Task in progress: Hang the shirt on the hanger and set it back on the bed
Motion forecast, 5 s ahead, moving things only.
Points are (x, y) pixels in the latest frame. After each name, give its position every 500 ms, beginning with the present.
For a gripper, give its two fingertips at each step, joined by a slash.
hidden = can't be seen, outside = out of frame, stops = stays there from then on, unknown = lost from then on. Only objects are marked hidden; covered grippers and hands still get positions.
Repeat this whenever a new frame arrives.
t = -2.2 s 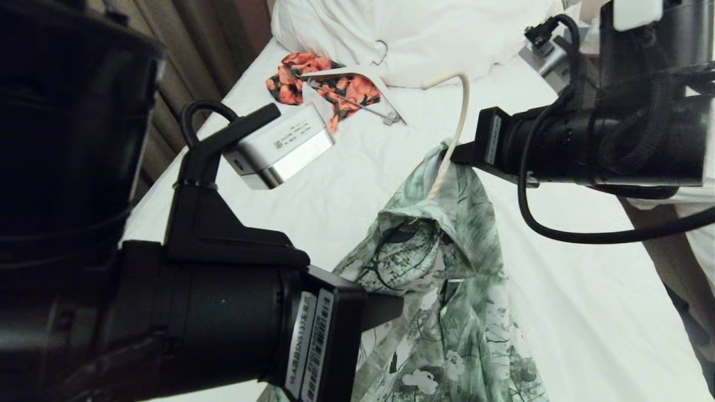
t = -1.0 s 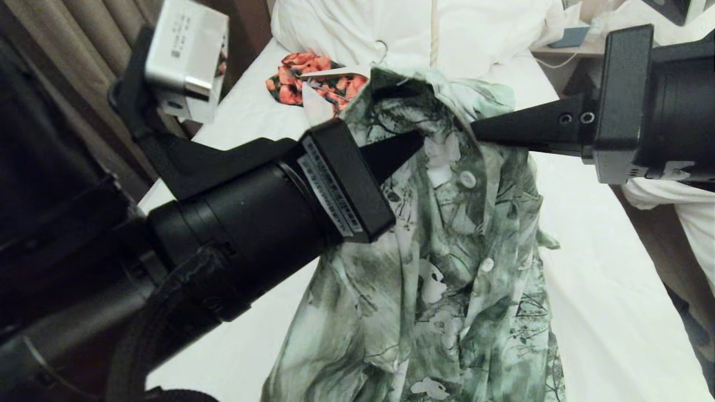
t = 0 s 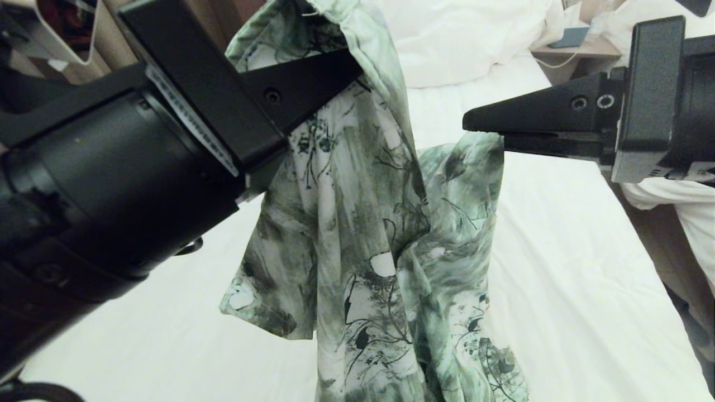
green floral shirt: (369, 229) (372, 249) (377, 271) (380, 280) (380, 279) (380, 277) (380, 275) (379, 271) (379, 267) (390, 270) (403, 273)
cream wire hanger: hidden (353, 297) (356, 307) (357, 315) (357, 315) (357, 315) (357, 315) (354, 301) (356, 264) (393, 227) (432, 193)
robot's left gripper: (362, 72)/(365, 70) (371, 87)/(374, 85) (408, 144)/(410, 143) (410, 145)/(412, 144) (408, 141)/(410, 140) (408, 141)/(410, 140) (405, 136)/(407, 135) (403, 133)/(406, 132) (405, 138)/(408, 137) (398, 145)/(401, 144) (371, 161)/(374, 161)
robot's right gripper: (466, 124)/(489, 140) (451, 174)/(497, 187) (455, 172)/(506, 188) (451, 181)/(454, 181) (421, 177)/(424, 177) (390, 191)/(424, 183) (370, 194)/(415, 181) (389, 187)/(391, 187) (399, 166)/(400, 166) (426, 135)/(428, 135) (467, 97)/(469, 97)

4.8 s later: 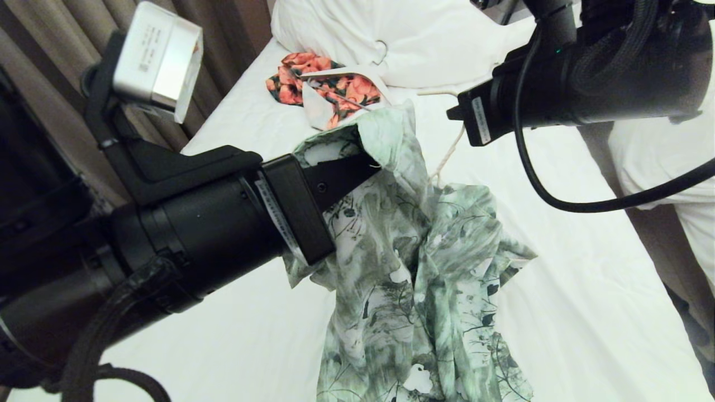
green floral shirt: (402, 274) (405, 272) (407, 270) (408, 269) (410, 275) (429, 286) (432, 290) (436, 288) (438, 288) (436, 287) (431, 284)
cream wire hanger: (427, 197) (439, 187) (451, 177) (459, 172) (457, 181) (462, 170) (465, 171) (473, 169) (477, 172) (475, 171) (465, 166)
robot's left gripper: (383, 159)/(385, 159) (372, 170)/(375, 171) (367, 160)/(369, 160) (360, 145)/(362, 146) (371, 160)/(374, 161) (399, 186)/(401, 187) (398, 200)/(414, 208) (342, 212)/(390, 245) (295, 176)/(340, 196) (282, 208)/(283, 209) (239, 198)/(240, 198)
robot's right gripper: (453, 111)/(454, 111) (483, 75)/(484, 74) (501, 69)/(502, 68) (485, 86)/(486, 85) (484, 91)/(485, 90) (492, 81)/(493, 80) (492, 87)/(493, 86) (504, 87)/(505, 86) (503, 99)/(504, 98) (503, 93)/(504, 92) (490, 85)/(491, 84)

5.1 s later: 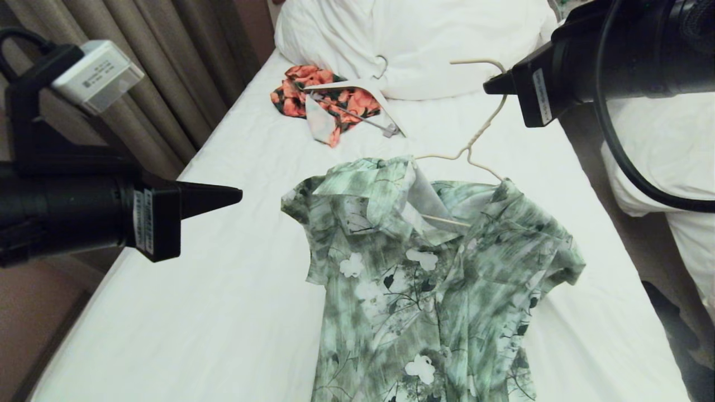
green floral shirt: (430, 284) (445, 283) (445, 268) (440, 259) (436, 249) (440, 245) (445, 242) (449, 239) (451, 244) stops
cream wire hanger: (464, 165) (468, 153) (474, 131) (475, 123) (476, 115) (477, 117) (477, 120) (478, 123) (472, 130) (467, 136) (467, 136)
robot's left gripper: (237, 198)/(238, 199) (231, 201)/(232, 201) (231, 197)/(232, 198) (230, 194)/(231, 194) (233, 187)/(234, 188) (247, 198)/(248, 198) (302, 196)/(302, 197) (333, 180)/(334, 180) (355, 192)/(356, 192) (353, 183)/(354, 183) (348, 184)/(365, 188)
robot's right gripper: (490, 85)/(491, 84) (492, 65)/(493, 64) (496, 41)/(498, 40) (490, 33)/(491, 32) (501, 19)/(502, 18) outside (522, 23)/(524, 22) (512, 32)/(513, 31) (498, 34)/(499, 33) stops

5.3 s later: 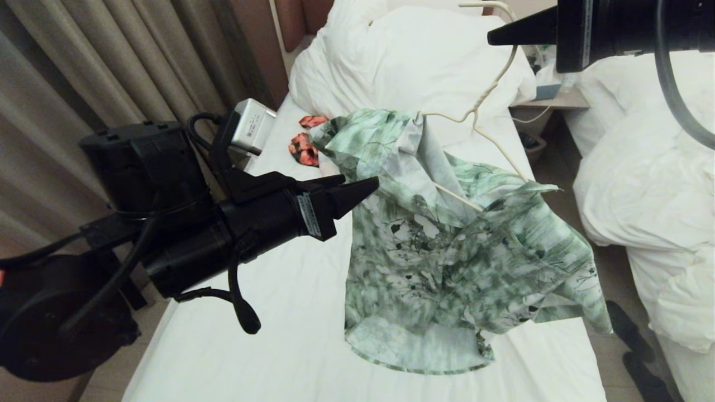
green floral shirt: (454, 248) (449, 250) (442, 252) (441, 259) (442, 267) (435, 266) (429, 261) (431, 252) (433, 252) (435, 256) (438, 262)
cream wire hanger: (467, 136) (456, 141) (446, 151) (428, 163) (411, 176) (409, 177) (414, 173) (431, 164) (440, 171) (445, 180) (449, 189)
robot's left gripper: (344, 181)/(378, 187) (345, 179)/(391, 184) (355, 178)/(381, 181) (387, 181)/(388, 181) (421, 187)/(422, 187) (445, 228)/(447, 228) (403, 211)/(448, 227) (323, 182)/(381, 199) (261, 163)/(302, 171) (275, 184)/(276, 184) (319, 210)/(319, 210)
robot's right gripper: (493, 38)/(494, 37) (477, 45)/(478, 45) (463, 56)/(464, 56) (446, 59)/(447, 58) (415, 83)/(416, 83) (408, 76)/(410, 75) (424, 76)/(425, 75) (444, 65)/(445, 64) (454, 76)/(455, 76) (469, 105)/(469, 105) (483, 106)/(483, 105)

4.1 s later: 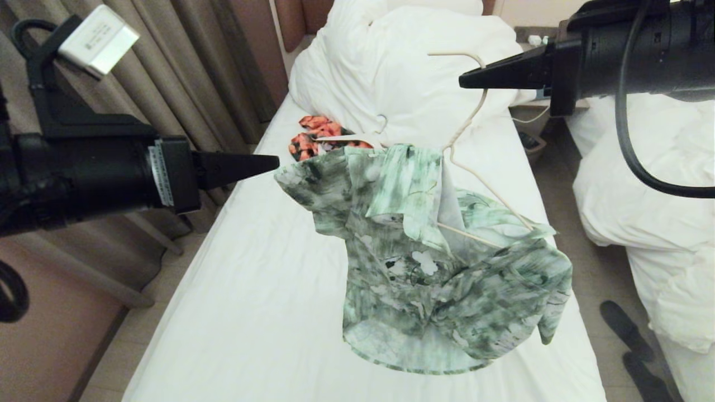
green floral shirt: (433, 252) (436, 258) (439, 264) (436, 270) (429, 277) (423, 284) (427, 293) (427, 295) (427, 295) (428, 283) (430, 269)
cream wire hanger: (442, 173) (446, 182) (450, 192) (444, 203) (431, 217) (420, 230) (433, 241) (433, 247) (433, 248) (440, 224) (448, 196)
robot's left gripper: (247, 163)/(279, 169) (298, 197)/(299, 198) (316, 211)/(320, 213) (277, 201)/(296, 216) (248, 182)/(271, 204) (244, 175)/(268, 202) (275, 194)/(298, 226) (303, 202)/(325, 241) (325, 213)/(349, 251) (332, 220)/(332, 221) (286, 192)/(287, 192)
robot's right gripper: (461, 80)/(461, 80) (476, 106)/(476, 106) (483, 107)/(483, 107) (463, 124)/(463, 123) (446, 137)/(446, 136) (423, 152)/(423, 151) (444, 167)/(444, 166) (447, 181)/(447, 180) (447, 181)/(447, 180) (460, 158)/(460, 158) (467, 112)/(467, 112)

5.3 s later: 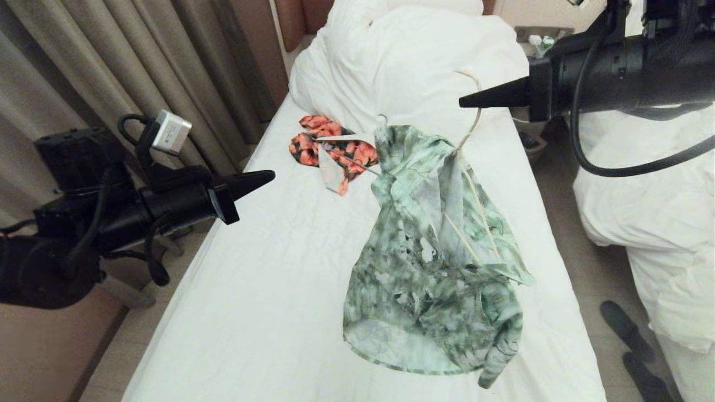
green floral shirt: (431, 261) (430, 258) (428, 255) (436, 251) (441, 244) (439, 249) (443, 253) (442, 249) (434, 227) (425, 207) (416, 190)
cream wire hanger: (452, 181) (446, 176) (440, 172) (444, 164) (448, 162) (447, 175) (454, 185) (457, 176) (443, 134) (437, 103) (434, 85)
robot's left gripper: (274, 178)/(274, 178) (267, 170)/(267, 171) (264, 168)/(264, 168) (264, 168)/(265, 168) (269, 174)/(270, 174) (284, 186)/(285, 186) (312, 204)/(312, 204) (309, 196)/(310, 196) (307, 189)/(307, 189) (300, 180)/(301, 180) (295, 174)/(296, 175)
robot's right gripper: (463, 101)/(463, 101) (446, 96)/(447, 96) (442, 86)/(443, 86) (448, 71)/(449, 70) (459, 82)/(459, 82) (466, 96)/(466, 95) (485, 109)/(485, 108) (484, 92)/(484, 91) (459, 23)/(459, 22) outside outside

